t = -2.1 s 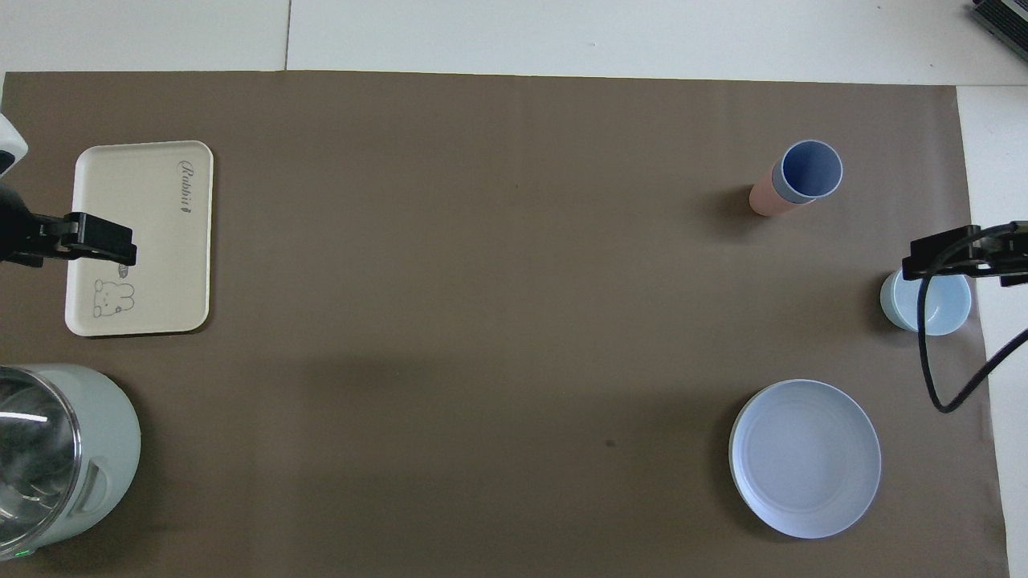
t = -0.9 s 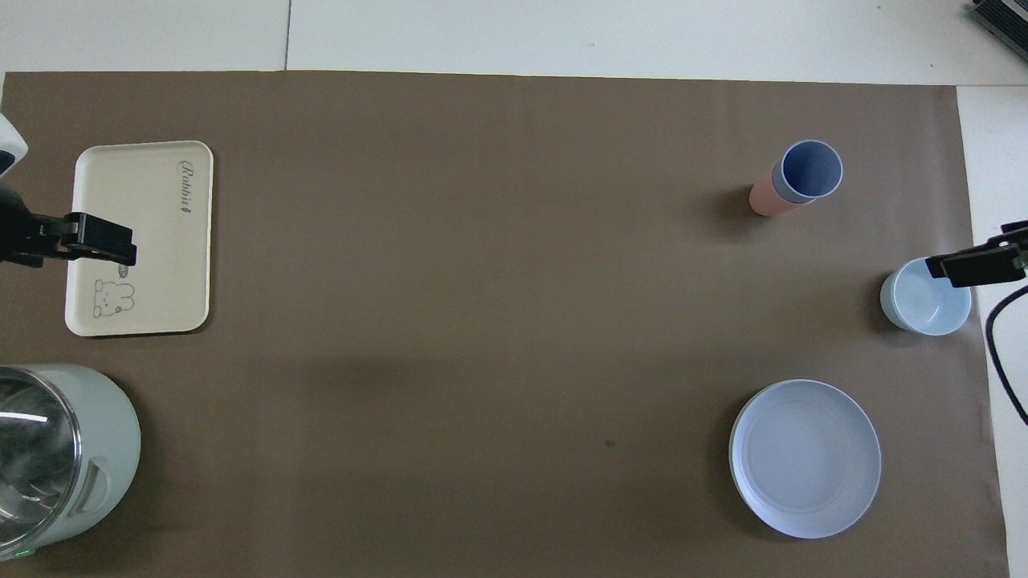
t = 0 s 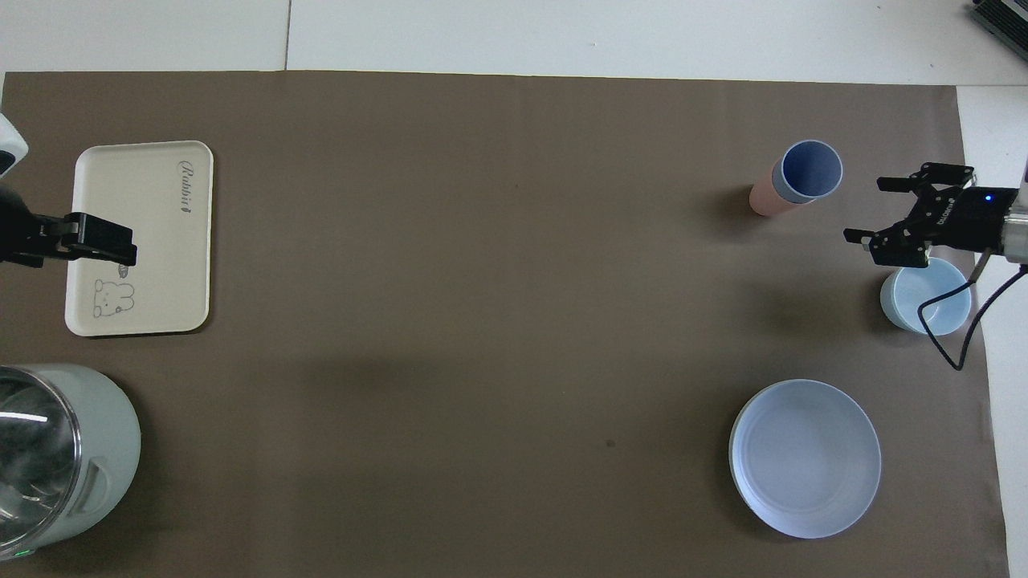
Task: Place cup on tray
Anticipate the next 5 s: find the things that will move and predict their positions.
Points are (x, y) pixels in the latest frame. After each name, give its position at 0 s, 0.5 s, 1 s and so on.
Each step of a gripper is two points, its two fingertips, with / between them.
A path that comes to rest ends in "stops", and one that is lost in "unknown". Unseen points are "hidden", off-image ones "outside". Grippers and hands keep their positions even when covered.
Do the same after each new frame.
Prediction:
blue cup: (802, 175) (802, 175) (802, 175) (802, 175) (801, 175) (799, 174) (796, 173) (792, 170) (791, 154) (776, 150) (686, 192)
pink cup: (787, 186) (787, 186) (787, 186) (787, 186) (786, 186) (784, 185) (782, 185) (777, 182) (779, 170) (773, 170) (701, 219)
robot's left gripper: (128, 255)/(40, 257) (128, 255)/(40, 257) (129, 255)/(40, 257) (128, 255)/(40, 257) (109, 245)/(20, 249) (108, 240)/(19, 244) (109, 240)/(20, 244) (104, 240)/(15, 245) (104, 241)/(15, 246) (167, 226)/(107, 245) (356, 163)/(320, 199)
robot's right gripper: (880, 185)/(849, 233) (851, 182)/(823, 228) (825, 178)/(797, 221) (821, 171)/(793, 213) (813, 163)/(783, 204) (803, 162)/(774, 204) (793, 161)/(763, 202) (780, 157)/(754, 192) (802, 130)/(770, 166) (790, 144)/(752, 185) (708, 191)/(670, 239)

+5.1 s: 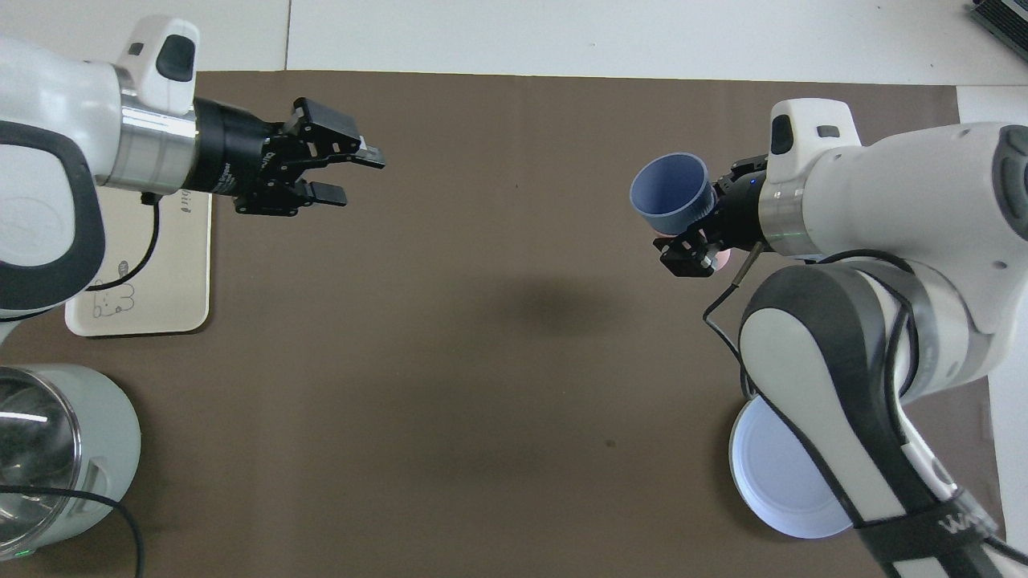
blue cup: (676, 198) (636, 226) (628, 231) (627, 231) (629, 229) (589, 211) (456, 157) (248, 135) (129, 159) (102, 188) (102, 206)
pink cup: (692, 225) (660, 254) (654, 256) (654, 257) (655, 257) (656, 253) (657, 242) (695, 209) (764, 176) (787, 176) (780, 192)
robot's left gripper: (377, 158)/(341, 195) (544, 140)/(513, 179) (604, 192)/(569, 225) (605, 213)/(570, 241) (618, 248)/(607, 255) (595, 232)/(591, 234) (445, 168)/(441, 170) (212, 126)/(208, 128) (74, 171)/(71, 172) (69, 196)/(65, 197) (75, 212)/(72, 213)
robot's right gripper: (701, 194)/(663, 242) (669, 214)/(637, 269) (661, 218)/(629, 274) (662, 216)/(630, 272) (663, 217)/(631, 273) (662, 215)/(630, 271) (662, 210)/(629, 266) (699, 188)/(662, 241) (789, 145)/(757, 194) (785, 153)/(757, 194) (784, 174)/(756, 213)

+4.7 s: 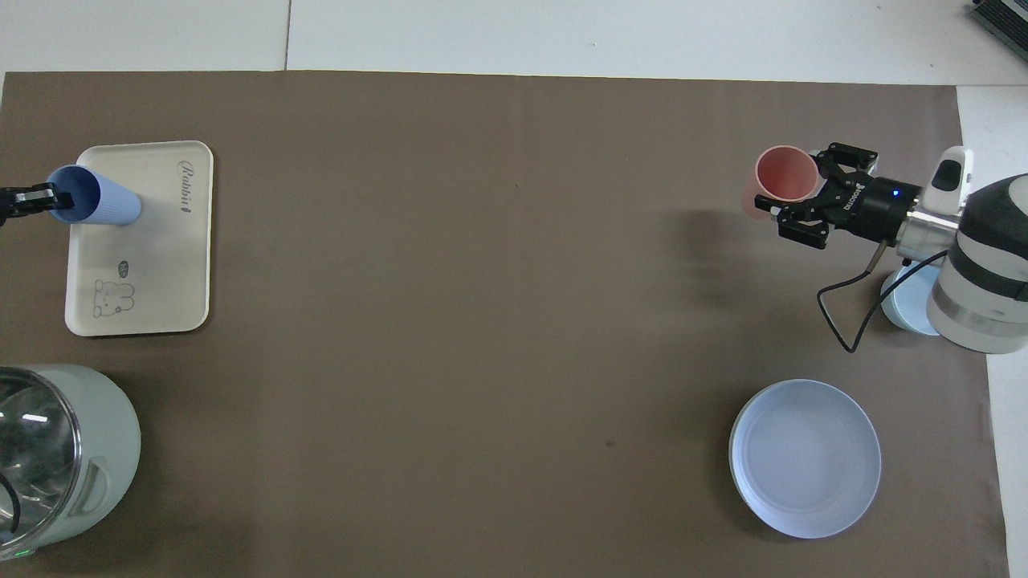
blue cup: (95, 196) (106, 212) (99, 218) (96, 222) stops
pink cup: (782, 181) (779, 199) stops
robot's left gripper: (64, 202)/(60, 203) (76, 214)/(72, 215) (66, 222)/(62, 223) (67, 221)/(60, 223) (79, 208)/(27, 221) (118, 189)/(49, 199) (123, 199)/(39, 206) (116, 256)/(27, 262) (121, 244)/(31, 249) (117, 237)/(27, 242) (110, 235)/(20, 240)
robot's right gripper: (787, 162)/(758, 203) (784, 178)/(756, 216) (788, 183)/(761, 221) (793, 181)/(761, 225) (813, 162)/(778, 210) (860, 168)/(825, 220) (912, 190)/(860, 232) (884, 214)/(812, 234) (934, 253)/(847, 256) (974, 267)/(880, 267) (1005, 272)/(914, 269)

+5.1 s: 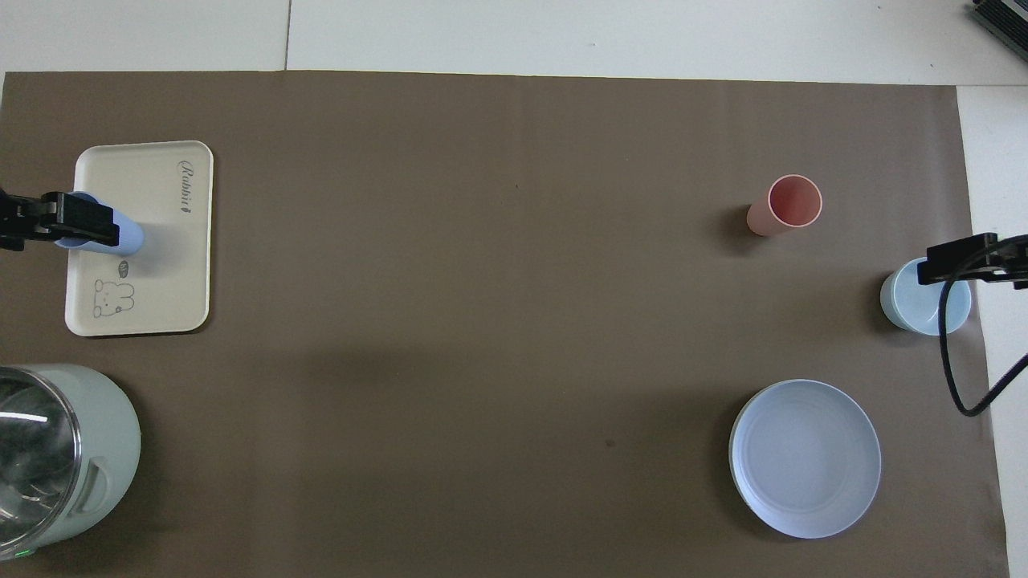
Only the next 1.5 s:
robot's right gripper: (1016, 277)/(925, 273) (976, 277)/(888, 273) (967, 280)/(880, 277) (968, 281)/(880, 277)

